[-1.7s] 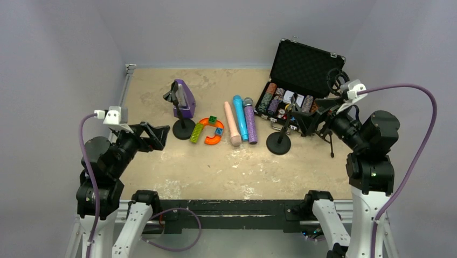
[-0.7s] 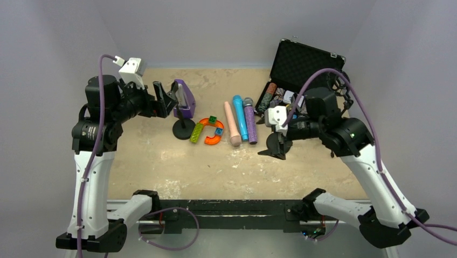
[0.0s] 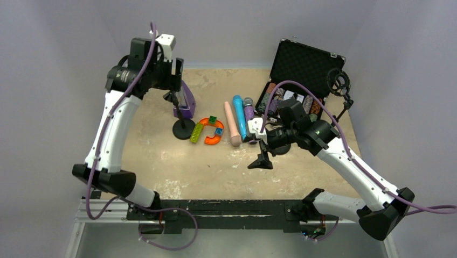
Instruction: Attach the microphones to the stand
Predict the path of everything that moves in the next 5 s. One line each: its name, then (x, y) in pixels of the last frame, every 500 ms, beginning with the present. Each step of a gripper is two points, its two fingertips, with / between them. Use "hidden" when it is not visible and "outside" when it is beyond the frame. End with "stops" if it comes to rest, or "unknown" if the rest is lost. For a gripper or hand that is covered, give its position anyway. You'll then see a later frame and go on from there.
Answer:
black microphone stand with round base: (180, 115) (180, 116) (179, 116) (181, 139) (192, 154) (201, 158) stops
robot's left gripper: (160, 80)/(181, 84) (170, 85)/(178, 87) (168, 91)/(172, 92) (166, 114)/(170, 116) (192, 133)/(193, 136) (194, 131)/(198, 138) (180, 117)/(195, 139) (163, 122)/(183, 142) (147, 134)/(170, 148) (147, 140)/(170, 151) (148, 140)/(171, 150)
robot's right gripper: (248, 167)/(243, 142) (247, 168)/(242, 143) (247, 167)/(243, 143) (247, 168)/(242, 143) (247, 168)/(242, 143) (248, 167)/(243, 142) (247, 166)/(243, 142) (248, 166)/(243, 142) (248, 160)/(245, 135) (243, 147)/(243, 123) (236, 138)/(241, 120)

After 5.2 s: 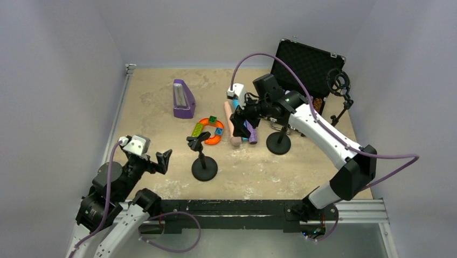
pink microphone: (233, 125) (233, 125) (233, 125) (233, 125) (231, 126) (230, 116) (233, 120) (244, 133) (252, 141) (254, 140) (256, 140)
robot's left gripper: (147, 140)/(171, 149) (147, 140)/(170, 149) (147, 140)/(170, 149) (147, 140)/(170, 149) (147, 140)/(171, 149) (147, 140)/(171, 149) (138, 139)/(161, 149) (164, 124)/(180, 138) (197, 121)/(208, 131) (206, 121)/(214, 130) (216, 119)/(225, 125)
robot's right gripper: (234, 134)/(242, 117) (234, 120)/(246, 109) (228, 128)/(239, 120) (226, 130)/(237, 123) (230, 131)/(235, 128) (230, 126)/(235, 122) (236, 129)/(238, 122) (253, 140)/(253, 130) (260, 145)/(258, 135) (262, 145)/(260, 135) (266, 142)/(265, 132)

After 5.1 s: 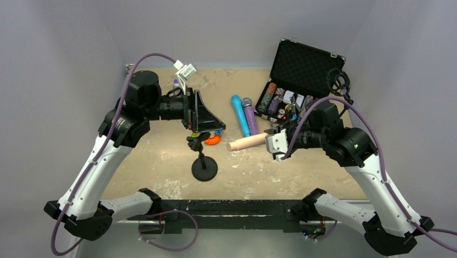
pink microphone: (256, 140) (257, 132) (257, 126) (256, 117) (253, 109) (251, 105) (239, 97) (227, 93) (233, 88) (241, 82) (249, 85)
robot's left gripper: (217, 119)/(225, 126) (225, 116)/(233, 121) (228, 112)/(237, 116) (236, 117)/(243, 119) (242, 124)/(245, 124) (234, 119)/(238, 122) (219, 113)/(222, 121) (216, 107)/(220, 115) (222, 103)/(226, 111) (232, 101)/(236, 108) (237, 100)/(241, 107)
robot's right gripper: (267, 141)/(265, 131) (269, 131)/(268, 121) (269, 124)/(266, 114) (265, 116)/(262, 106) (258, 111)/(255, 101) (262, 116)/(263, 86) (269, 137)/(276, 99) (259, 134)/(257, 104) (257, 125)/(254, 99) (244, 94)/(248, 79) (236, 82)/(238, 78)

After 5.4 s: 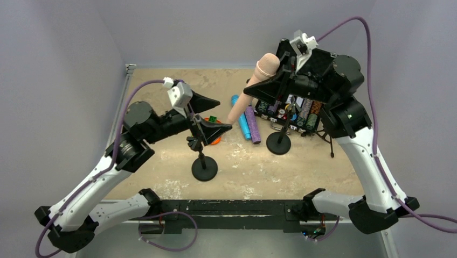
pink microphone: (254, 86) (256, 99) (257, 113) (238, 112) (220, 112) (208, 119) (200, 128) (206, 127) (209, 126) (210, 128) (211, 130)
robot's left gripper: (220, 102)/(231, 124) (178, 121)/(193, 148) (173, 139)/(188, 161) (181, 134)/(195, 156) (190, 131)/(200, 146) (193, 136)/(199, 145) (194, 137)/(200, 146) (196, 138)/(201, 147) (196, 138)/(202, 147) (193, 135)/(204, 153) (189, 135)/(202, 156)
robot's right gripper: (245, 88)/(247, 80) (255, 110)/(255, 99) (250, 121)/(249, 109) (231, 119)/(229, 109) (214, 119)/(212, 110) (205, 128)/(203, 119) (195, 138)/(193, 129) (201, 138)/(199, 129) (205, 137)/(202, 128) (206, 140)/(203, 131) (207, 141)/(203, 132)

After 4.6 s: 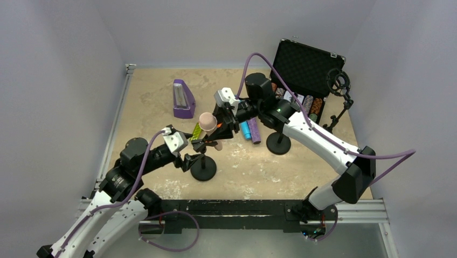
pink microphone: (211, 129) (211, 130) (211, 130) (211, 130) (211, 130) (210, 129) (208, 131) (206, 132) (206, 136) stops
robot's left gripper: (193, 135)/(204, 153) (188, 135)/(202, 156) (185, 135)/(199, 156) (185, 135)/(199, 155) (186, 135)/(199, 156) (191, 135)/(202, 154) (200, 143)/(203, 148) (198, 143)/(202, 151) (193, 136)/(205, 156) (191, 136)/(202, 157) (185, 138)/(199, 158)
robot's right gripper: (206, 140)/(203, 131) (207, 141)/(203, 132) (207, 141)/(204, 132) (207, 141)/(204, 132) (207, 141)/(204, 132) (207, 141)/(203, 132) (205, 143)/(202, 134) (201, 141)/(197, 134) (204, 147)/(197, 132) (216, 148)/(208, 127) (241, 162)/(232, 138)

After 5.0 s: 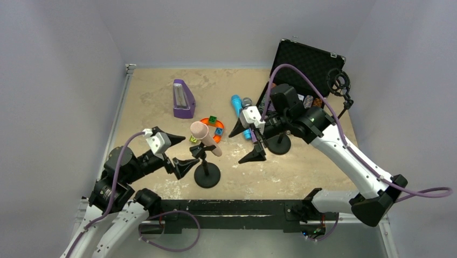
black microphone stand with round base: (206, 165) (206, 165) (206, 165) (206, 164) (206, 162) (208, 163) (199, 150) (182, 134) (166, 113) (154, 96) (152, 95)
pink microphone: (206, 138) (206, 138) (206, 138) (207, 134) (209, 131) (203, 122) (192, 107) (172, 87) (151, 66) (134, 53) (134, 55)
robot's left gripper: (186, 138)/(199, 158) (181, 145)/(196, 158) (186, 151)/(200, 161) (192, 150)/(205, 159) (204, 149)/(210, 155) (208, 153)/(208, 153) (199, 138)/(199, 139) (181, 120)/(182, 121) (165, 106)/(166, 106) (146, 85)/(147, 85) (147, 84)/(148, 84)
robot's right gripper: (239, 161)/(230, 136) (251, 177)/(241, 154) (253, 177)/(244, 153) stops

